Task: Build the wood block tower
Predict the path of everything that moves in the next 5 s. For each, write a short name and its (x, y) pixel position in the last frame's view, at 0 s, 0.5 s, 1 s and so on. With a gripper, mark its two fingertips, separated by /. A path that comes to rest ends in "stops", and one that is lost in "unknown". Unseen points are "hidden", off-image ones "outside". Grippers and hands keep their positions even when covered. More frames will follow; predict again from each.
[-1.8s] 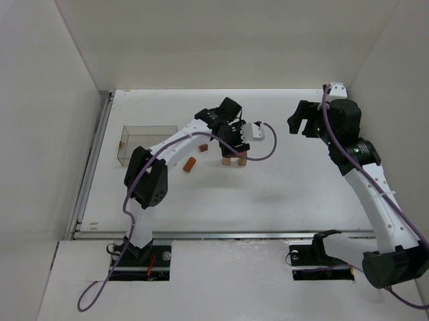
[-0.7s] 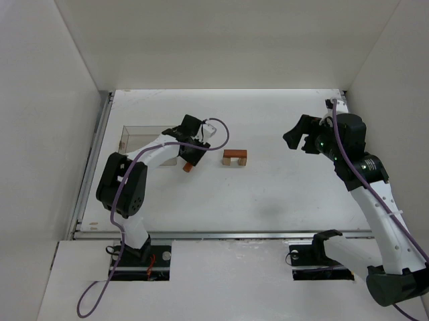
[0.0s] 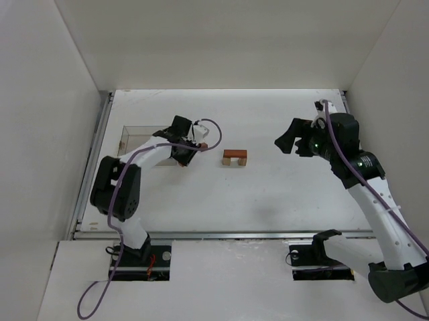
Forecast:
orange-brown wooden cylinder: (185, 161) (199, 125) hidden hidden hidden (219, 132) (228, 139) (235, 145) stops
robot's left gripper: (184, 158)/(189, 162) (196, 124)/(200, 132) (212, 134)/(215, 142) (211, 132)/(214, 140) (210, 131)/(213, 139) (196, 134)/(213, 159) (172, 155)/(195, 169) (166, 151)/(191, 163) stops
robot's right gripper: (275, 141)/(294, 142) (235, 126)/(249, 122) (207, 133)/(220, 129) (209, 132)/(222, 130) (210, 134)/(215, 133) (215, 131)/(222, 131) (231, 144)/(239, 143) (233, 144)/(241, 143) (230, 142)/(238, 142) (233, 145)/(240, 145) (233, 146)/(240, 145)

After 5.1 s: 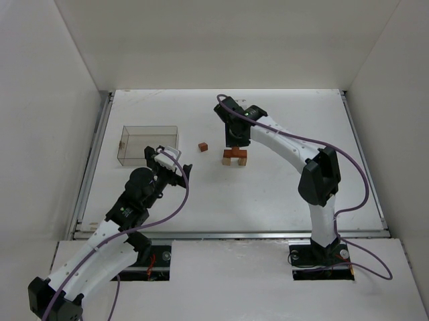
robot's left gripper: (166, 152)/(191, 164) (166, 151)/(191, 163) (166, 152)/(191, 164) (166, 152)/(191, 164) (166, 152)/(191, 164) (166, 153)/(191, 165) (166, 152)/(190, 164) (174, 157)/(195, 172) (195, 126)/(194, 151) (205, 141)/(192, 158) (209, 147)/(197, 159)
robot's right gripper: (233, 145)/(241, 145) (233, 145)/(240, 144) (233, 145)/(240, 144) (234, 145)/(241, 145) (234, 146)/(242, 145) (234, 146)/(241, 145) (230, 148)/(243, 147) (227, 133)/(249, 133) (254, 112)/(276, 111) (266, 113)/(287, 110) (266, 115)/(287, 112)

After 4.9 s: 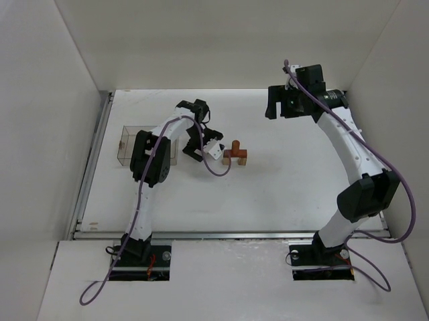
brown triangular wooden block: hidden hidden hidden (194, 120) (192, 109) (194, 112) (194, 112) (194, 113) (194, 112) (201, 116) (220, 114)
robot's left gripper: (210, 145)/(197, 160) (207, 149)/(202, 153) (204, 140)/(202, 146) (196, 110)/(198, 118) (197, 102)/(198, 108) (197, 104)/(197, 109) (197, 106)/(197, 111) (198, 108)/(198, 113) (198, 108)/(198, 113) (200, 109)/(202, 124) (189, 126)/(199, 145)
robot's right gripper: (267, 115)/(287, 112) (267, 114)/(287, 112) (265, 115)/(285, 112) (241, 123)/(254, 111) (211, 136)/(219, 121) (204, 130)/(213, 116) (199, 124)/(206, 112) (197, 121)/(200, 115) (196, 122)/(199, 116) (205, 124)/(209, 117) (224, 121)/(227, 112)

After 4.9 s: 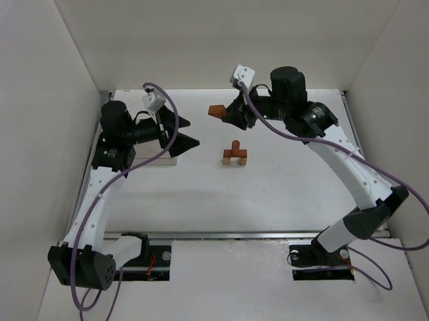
brown triangular wooden block: (217, 112) (236, 123) (235, 144) stops
robot's left gripper: (190, 122)/(199, 141) (183, 142)/(195, 159) (181, 153)/(194, 168) (180, 152)/(193, 166) stops
robot's right gripper: (222, 118)/(226, 110) (241, 128)/(242, 120) (241, 147)/(242, 141) (240, 142)/(241, 135) (239, 142)/(240, 135) (239, 143)/(239, 136) (239, 144)/(240, 137) stops

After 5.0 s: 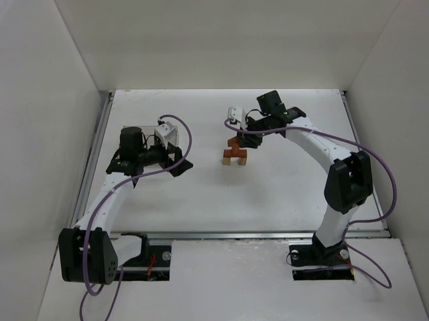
robot's left gripper: (179, 150)/(193, 164) (179, 150)/(193, 164) (179, 150)/(193, 164) (179, 150)/(193, 164) (179, 150)/(193, 164) (178, 149)/(193, 164) (178, 149)/(192, 164) (178, 149)/(192, 164) (177, 148)/(192, 163) (163, 143)/(183, 156) (128, 147)/(156, 149)
robot's right gripper: (240, 146)/(240, 139) (240, 147)/(241, 140) (241, 150)/(242, 140) (241, 149)/(242, 140) (241, 148)/(241, 140) (240, 147)/(241, 140) (240, 148)/(240, 140) (240, 149)/(241, 138) (242, 147)/(244, 134) (274, 128)/(292, 110) (350, 125)/(380, 140)

